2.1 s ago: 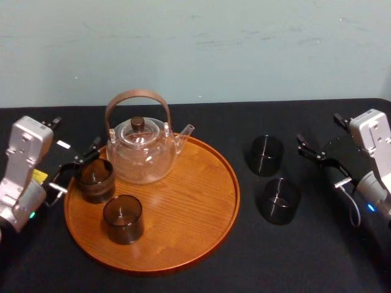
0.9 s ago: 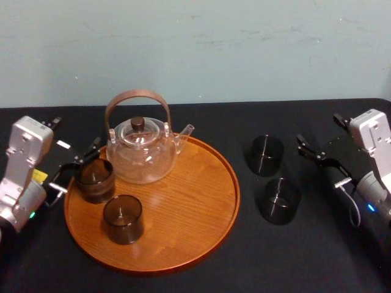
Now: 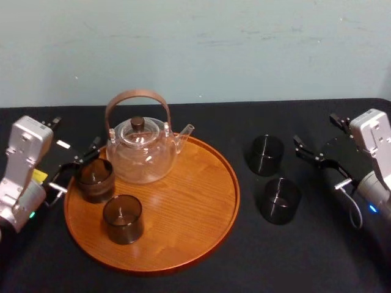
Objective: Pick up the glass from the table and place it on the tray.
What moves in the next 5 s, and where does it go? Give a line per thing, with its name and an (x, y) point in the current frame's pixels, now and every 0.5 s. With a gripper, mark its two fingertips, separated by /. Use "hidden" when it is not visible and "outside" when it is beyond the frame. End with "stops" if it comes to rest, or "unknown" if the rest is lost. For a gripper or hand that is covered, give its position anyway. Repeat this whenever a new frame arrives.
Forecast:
robot's right gripper: (297, 136)/(331, 117) (287, 163)/(321, 140) (273, 192)/(304, 167) (272, 197)/(303, 173) (274, 199)/(305, 176) (274, 199)/(305, 176) (273, 193)/(305, 169) (274, 191)/(306, 167) (273, 198)/(304, 176) (277, 201)/(307, 181) (273, 203)/(302, 184)

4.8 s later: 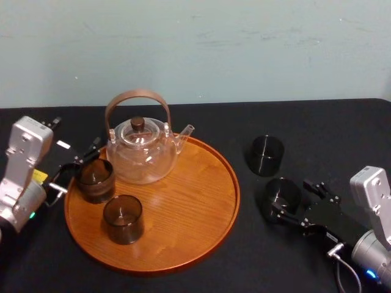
smoky glass cup: (281, 201) (281, 200) (280, 199) (279, 198) (279, 199) (278, 197) (250, 191) (225, 197) (203, 206) (181, 215) (176, 218)
robot's right gripper: (274, 202)/(304, 183) (272, 204)/(300, 185) (264, 201)/(292, 181) (261, 199)/(288, 180) (262, 198)/(287, 181) (261, 197)/(286, 180) (234, 193)/(258, 170) (185, 204)/(207, 177) (163, 215)/(184, 188) (159, 222)/(180, 195) (159, 223)/(179, 196)

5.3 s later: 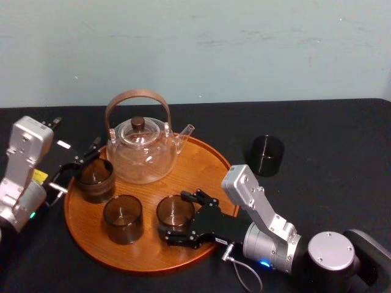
robot's right gripper: (159, 224)/(181, 195) (161, 211)/(185, 180) (185, 195)/(211, 164) (247, 181)/(276, 159) (267, 174)/(298, 158) (265, 163)/(295, 149) (258, 158)/(287, 144) (255, 155)/(283, 142) (252, 155)/(279, 142) stops

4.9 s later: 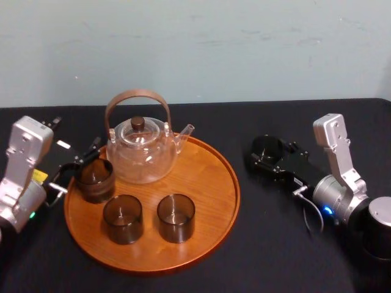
smoky glass cup: (266, 156) (265, 148) (240, 152) (216, 156) (201, 161) (200, 167) (199, 169) stops
robot's right gripper: (254, 154)/(279, 142) (252, 147)/(277, 134) (225, 147)/(249, 129) (195, 155)/(219, 136) (188, 164)/(210, 146) (188, 169)/(210, 150) (187, 170)/(211, 149) (187, 169)/(211, 148) (190, 152)/(216, 128) (218, 139)/(247, 115) (271, 144)/(303, 124)

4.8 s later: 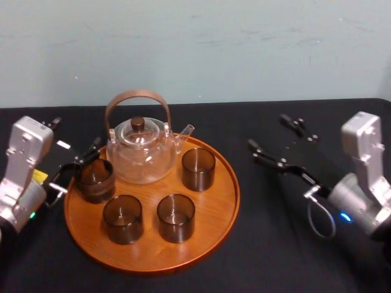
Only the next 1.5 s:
robot's right gripper: (252, 139)/(283, 118) (281, 148)/(314, 129) (279, 147)/(312, 129) (279, 147)/(311, 128)

